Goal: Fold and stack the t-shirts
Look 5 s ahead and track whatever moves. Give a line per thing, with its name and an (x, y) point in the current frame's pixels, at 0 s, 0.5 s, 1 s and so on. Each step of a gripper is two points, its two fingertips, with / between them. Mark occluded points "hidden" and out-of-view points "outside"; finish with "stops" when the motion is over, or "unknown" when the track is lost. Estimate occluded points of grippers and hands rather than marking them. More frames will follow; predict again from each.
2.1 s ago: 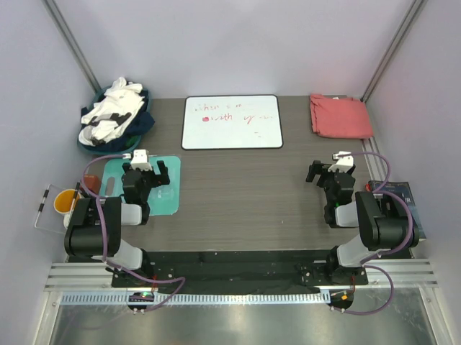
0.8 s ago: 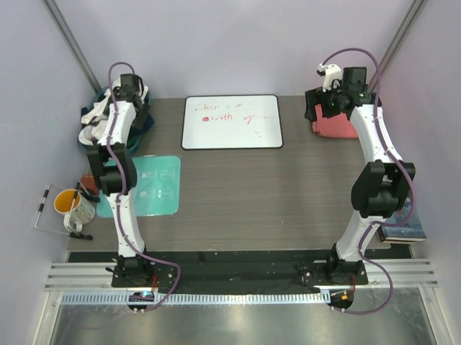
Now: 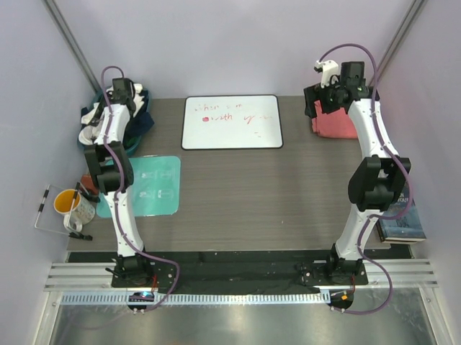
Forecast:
white t-shirt with robot arm print: (112, 113) (112, 113) (114, 111) (156, 106) (219, 133) (256, 167) (256, 167) (256, 167) (256, 167) (253, 157) (249, 143)
robot's left gripper: (96, 121)/(115, 129) (109, 127)/(114, 129) (112, 120)/(113, 120) (149, 68)/(149, 68) (203, 73)/(216, 93) (183, 128)/(196, 146) (183, 146)/(190, 165) (183, 155)/(189, 173) (189, 158)/(190, 162) (188, 148)/(188, 149) (175, 108)/(175, 108)
robot's right gripper: (305, 113)/(326, 104) (303, 112)/(324, 102) (300, 113)/(320, 102) (299, 113)/(320, 102) (299, 115)/(320, 104) (266, 170)/(273, 150) (289, 159)/(301, 143) (285, 161)/(295, 148) (289, 155)/(292, 152) (293, 142)/(293, 142) (319, 93)/(319, 93)

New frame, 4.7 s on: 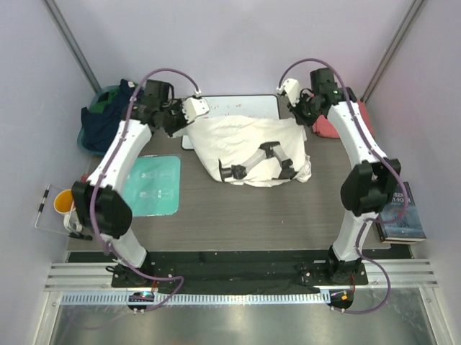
white t-shirt with robot arm print: (251, 149) (248, 138) (247, 135) (249, 145) (247, 147) stops
robot's left gripper: (184, 125)/(184, 126) (166, 109)/(166, 109) (142, 63)/(142, 64) (172, 96)/(172, 97) (165, 81)/(170, 101) (169, 118)/(172, 141) (181, 165)/(179, 184) (180, 181)/(177, 201) (181, 186)/(179, 204) (183, 191)/(183, 193) (183, 183)/(183, 184)
robot's right gripper: (298, 122)/(298, 122) (327, 99)/(327, 99) (367, 45)/(367, 45) (314, 79)/(314, 79) (322, 83)/(339, 66) (318, 162)/(324, 139) (322, 193)/(324, 174) (326, 198)/(328, 180) (325, 197)/(328, 179) (326, 193)/(329, 180) (328, 183)/(328, 183)

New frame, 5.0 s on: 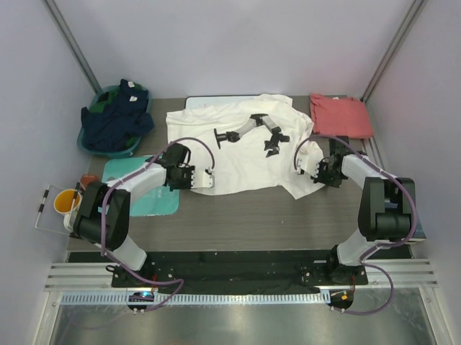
white t-shirt with robot arm print: (246, 147) (246, 129) (252, 116) (256, 121) (256, 142) (251, 84) (248, 47) (245, 134) (243, 169) stops
robot's left gripper: (183, 183)/(183, 184) (182, 126)/(182, 127) (158, 84)/(159, 84) (127, 69)/(128, 70) (138, 63)/(139, 63) (152, 43)/(152, 43) (115, 13)/(116, 13) (167, 172)/(167, 173) (164, 203)/(164, 204) (163, 206)/(163, 206) (162, 197)/(162, 198)
robot's right gripper: (328, 183)/(328, 183) (331, 125)/(331, 125) (356, 76)/(356, 76) (405, 44)/(405, 44) (390, 23)/(390, 23) (360, 7)/(360, 7) outside (324, 181)/(324, 181) (325, 223)/(325, 223) (325, 203)/(325, 203) (320, 183)/(320, 183)

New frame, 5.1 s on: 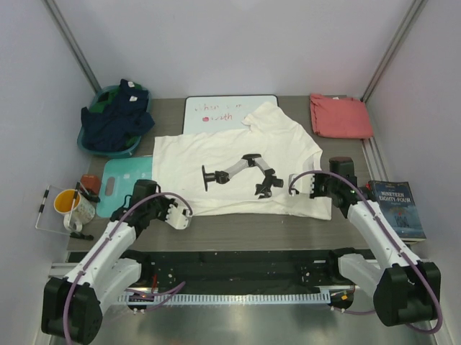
robot's left gripper: (162, 196)/(162, 197) (159, 184)/(159, 184) (159, 176)/(157, 185) (159, 170)/(155, 187) (162, 169)/(156, 193) (165, 184)/(156, 206) (167, 176)/(158, 199) (165, 188)/(157, 205) (162, 201)/(160, 206) (161, 200)/(161, 200) (161, 200)/(160, 200)
robot's right gripper: (320, 178)/(320, 178) (318, 167)/(318, 167) (313, 159)/(313, 158) (310, 152)/(311, 145) (312, 176)/(317, 166) (326, 205)/(331, 197) (325, 206)/(328, 200) (323, 207)/(326, 201) (321, 204)/(323, 202) (324, 198)/(324, 198) (330, 193)/(330, 193)

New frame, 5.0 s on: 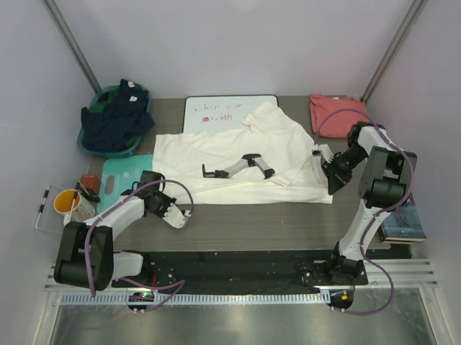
robot's left gripper: (161, 200)/(160, 200) (163, 195)/(155, 209) (161, 177)/(152, 200) (161, 163)/(157, 185) (163, 165)/(159, 188) (162, 160)/(158, 182) (161, 161)/(158, 183) stops
robot's right gripper: (330, 193)/(330, 193) (333, 193)/(335, 189) (332, 174)/(337, 165) (295, 167)/(296, 158) (288, 188)/(288, 178) (281, 183)/(281, 174) (276, 186)/(276, 176) (278, 182)/(278, 180) (277, 168)/(277, 168) (269, 160)/(269, 153) (273, 147)/(274, 139)

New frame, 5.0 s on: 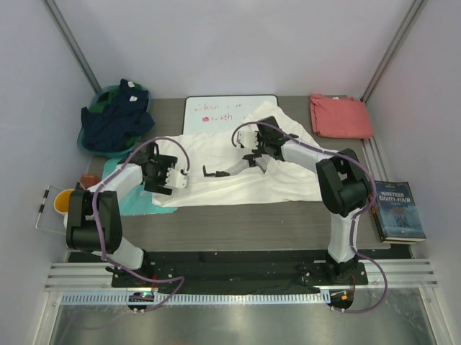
robot's left gripper: (163, 164)/(159, 185) (164, 175)/(162, 182) (161, 175)/(161, 176) (161, 169)/(158, 183) (163, 172)/(161, 182) (163, 174)/(163, 175) (158, 169)/(158, 170) (153, 173)/(152, 173) (152, 171)/(152, 171) stops
robot's right gripper: (273, 147)/(274, 139) (278, 143)/(280, 136) (281, 140)/(283, 133) (296, 139)/(299, 131) (296, 139)/(298, 131) (296, 139)/(298, 130) (295, 137)/(298, 129) (295, 141)/(297, 133) (296, 167)/(297, 159) (296, 157)/(297, 150) (297, 153)/(298, 148)

